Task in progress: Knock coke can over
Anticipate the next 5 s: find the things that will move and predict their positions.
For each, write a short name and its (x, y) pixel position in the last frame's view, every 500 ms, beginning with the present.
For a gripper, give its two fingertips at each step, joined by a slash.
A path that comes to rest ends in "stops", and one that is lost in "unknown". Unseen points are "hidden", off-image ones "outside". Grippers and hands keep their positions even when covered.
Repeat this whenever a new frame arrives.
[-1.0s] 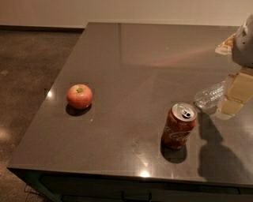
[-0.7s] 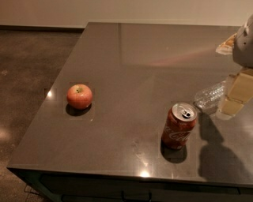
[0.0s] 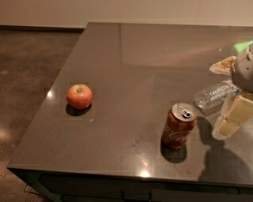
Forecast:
red Coca-Cola can: (179, 126) (179, 126) (179, 126) (179, 126) (179, 126) (178, 125) (176, 122) (170, 111) (162, 104) (161, 101) (161, 98)
robot gripper: (211, 69)/(216, 136) (204, 81)/(210, 148) (196, 89)/(201, 156) (191, 89)/(191, 156) (184, 94)/(180, 151) (178, 99)/(172, 142) (174, 101)/(167, 130) (165, 92)/(160, 118) (155, 86)/(151, 112) (152, 85)/(151, 111) (155, 83)/(153, 108)

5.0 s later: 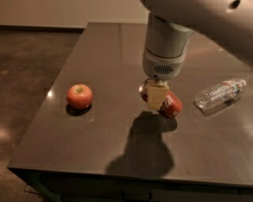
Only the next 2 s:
red Coca-Cola can: (161, 98) (162, 96) (164, 94) (152, 95) (141, 96)
robot gripper: (155, 83)/(153, 108) (156, 82)/(155, 106) (158, 80)/(157, 104) (160, 75)/(159, 113) (161, 69)/(160, 123)

